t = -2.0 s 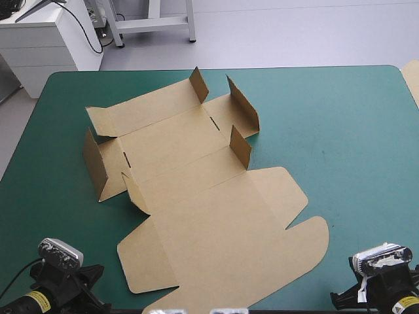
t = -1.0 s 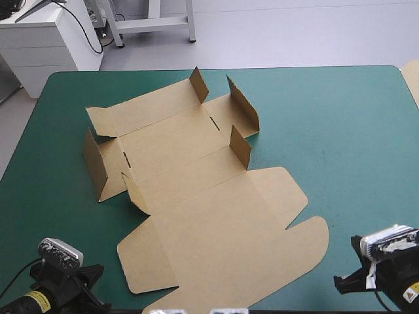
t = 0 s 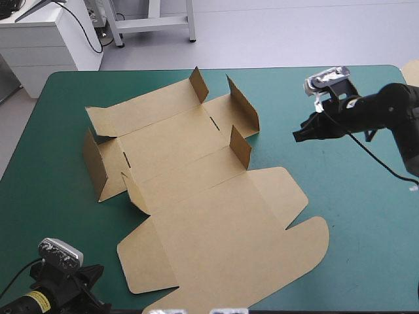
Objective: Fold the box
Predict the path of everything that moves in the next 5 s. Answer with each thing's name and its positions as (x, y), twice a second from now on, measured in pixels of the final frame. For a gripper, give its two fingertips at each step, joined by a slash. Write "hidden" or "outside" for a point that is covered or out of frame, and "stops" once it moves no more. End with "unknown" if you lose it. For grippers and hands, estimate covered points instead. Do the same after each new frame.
brown cardboard box: (207, 194) (207, 194) (207, 194) (207, 194) (208, 194) (212, 194) (224, 191) (223, 204) (219, 213) stops
right gripper: (294, 136)/(302, 124) (259, 117)/(267, 106) (236, 134)/(253, 134) (235, 147)/(249, 146) (236, 148)/(245, 147) (239, 146)/(243, 145) (243, 137)/(246, 134) (228, 141)/(228, 137) (214, 148)/(214, 145) (221, 153)/(218, 141) (232, 140)/(233, 122)

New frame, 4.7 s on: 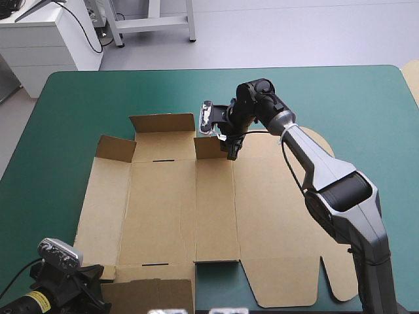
left gripper: (103, 267)/(111, 305) (103, 267)/(111, 305) (103, 267)/(111, 305) (103, 267)/(111, 305) (100, 262)/(107, 303) (89, 234)/(99, 275) (86, 190)/(102, 213) (73, 172)/(85, 182) (61, 170)/(68, 167) (70, 190)/(79, 184) (84, 216)/(98, 209)
right gripper: (227, 155)/(221, 137) (235, 130)/(241, 113) (256, 105)/(271, 89) (280, 122)/(299, 104) (306, 187)/(325, 161) (330, 249)/(348, 214) (337, 266)/(354, 228) (339, 271)/(356, 233) (341, 280)/(358, 243) stops

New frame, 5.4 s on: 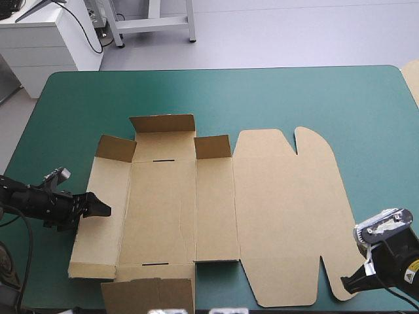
brown cardboard box: (220, 215) (220, 215) (221, 214) (223, 208) (234, 180) (241, 192) (247, 205) (249, 213) (244, 212) stops
left gripper: (98, 220)/(111, 211) (107, 222)/(116, 216) (111, 226)/(113, 224) (115, 213)/(117, 211) (134, 153)/(137, 151) (161, 145)/(163, 143) (188, 139)/(189, 137) (205, 135)/(205, 132) (201, 134)/(201, 131) stops
right gripper: (341, 280)/(359, 244) (341, 280)/(359, 244) (341, 280)/(359, 244) (341, 280)/(359, 244) (340, 272)/(357, 235) (340, 269)/(357, 231) (339, 265)/(356, 228) (340, 256)/(358, 218) (340, 234)/(360, 196) (327, 197)/(346, 166) (308, 152)/(327, 134)

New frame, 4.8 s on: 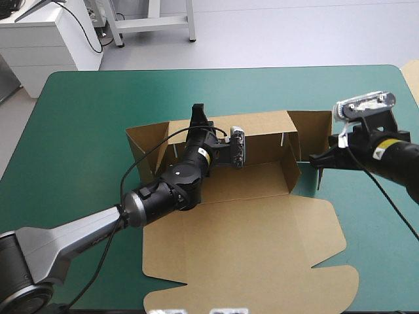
brown cardboard box: (244, 213) (243, 214) (242, 215) (241, 216) (240, 216) (238, 217) (236, 218) (236, 218) (236, 217) (237, 218) (246, 223)
left gripper: (200, 137)/(200, 134) (200, 138)/(200, 135) (200, 138)/(200, 136) (200, 139)/(200, 136) (200, 139)/(200, 136) (200, 139)/(200, 136) (200, 140)/(201, 135) (204, 145)/(205, 132) (206, 158)/(209, 129) (208, 179)/(213, 138) (222, 218)/(230, 170)
right gripper: (310, 160)/(329, 138) (304, 134)/(322, 125) (297, 109)/(315, 111) (292, 106)/(310, 113) (289, 120)/(306, 127) (292, 146)/(304, 146) (292, 180)/(294, 163) (286, 179)/(286, 162) (282, 178)/(283, 160) (280, 174)/(285, 156) (278, 172)/(284, 156)

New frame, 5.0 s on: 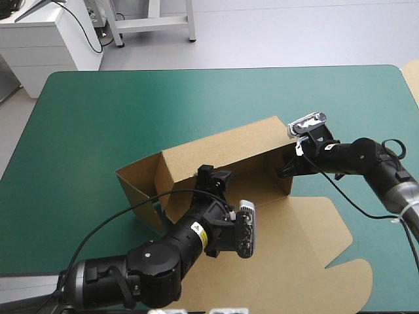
brown cardboard box: (247, 224) (247, 224) (247, 224) (253, 221) (256, 219) (255, 210) (249, 203) (247, 201) (247, 201) (257, 204) (279, 181)
left gripper: (223, 220)/(230, 172) (223, 215)/(235, 169) (151, 131)/(182, 167) (114, 125)/(132, 146) (94, 123)/(113, 148) (87, 123)/(107, 150) (88, 123)/(107, 150) (87, 122)/(106, 150) (85, 122)/(105, 149) (86, 123)/(107, 149) (80, 146)/(95, 157)
right gripper: (278, 172)/(284, 156) (278, 172)/(284, 156) (278, 172)/(284, 156) (284, 168)/(293, 155) (284, 157)/(299, 151) (274, 131)/(292, 133) (268, 121)/(286, 119) (268, 115)/(286, 110) (277, 131)/(285, 129) (282, 133)/(288, 131) (323, 104)/(330, 103)

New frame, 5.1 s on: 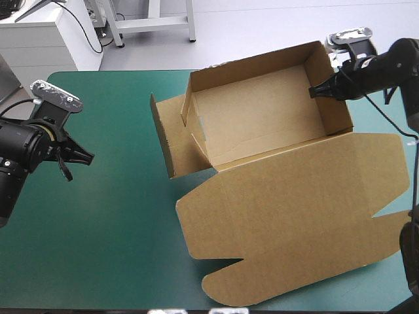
brown cardboard box: (283, 175) (282, 176) (281, 176) (278, 175) (273, 174) (264, 171) (259, 170) (255, 171) (249, 184) (243, 198) (238, 210)
left gripper: (78, 151)/(92, 158) (108, 150)/(117, 156) (138, 149)/(141, 153) (160, 143)/(160, 147) (168, 131)/(168, 134) (176, 121)/(176, 125) (170, 119)/(180, 127) (176, 114)/(192, 115) (173, 126)/(186, 127) (171, 139)/(180, 139) (169, 150)/(175, 150)
right gripper: (333, 97)/(340, 96) (338, 101)/(346, 99) (344, 104)/(351, 103) (342, 105)/(350, 104) (330, 103)/(337, 102) (311, 101)/(318, 100) (308, 102)/(315, 101) (305, 103)/(313, 101) (296, 115)/(302, 114) (286, 127)/(292, 126) (277, 139)/(283, 137)

